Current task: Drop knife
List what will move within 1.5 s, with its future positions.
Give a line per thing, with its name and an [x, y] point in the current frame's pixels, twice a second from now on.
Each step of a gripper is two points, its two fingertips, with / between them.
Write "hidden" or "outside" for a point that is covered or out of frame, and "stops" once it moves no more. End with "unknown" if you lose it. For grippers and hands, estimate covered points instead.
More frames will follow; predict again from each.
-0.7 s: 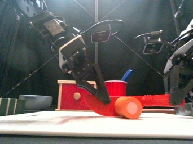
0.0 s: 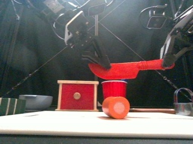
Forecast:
red toy knife: [127, 69] [132, 67] [145, 69] [176, 84]
orange toy carrot piece: [116, 108] [121, 108] [122, 108] [120, 108]
left gripper: [108, 69]/[110, 67] [104, 65]/[112, 64] [101, 62]/[112, 62] [99, 63]/[109, 64]
right gripper: [165, 67]/[162, 64] [169, 63]/[166, 60] [181, 57]/[176, 55] outside

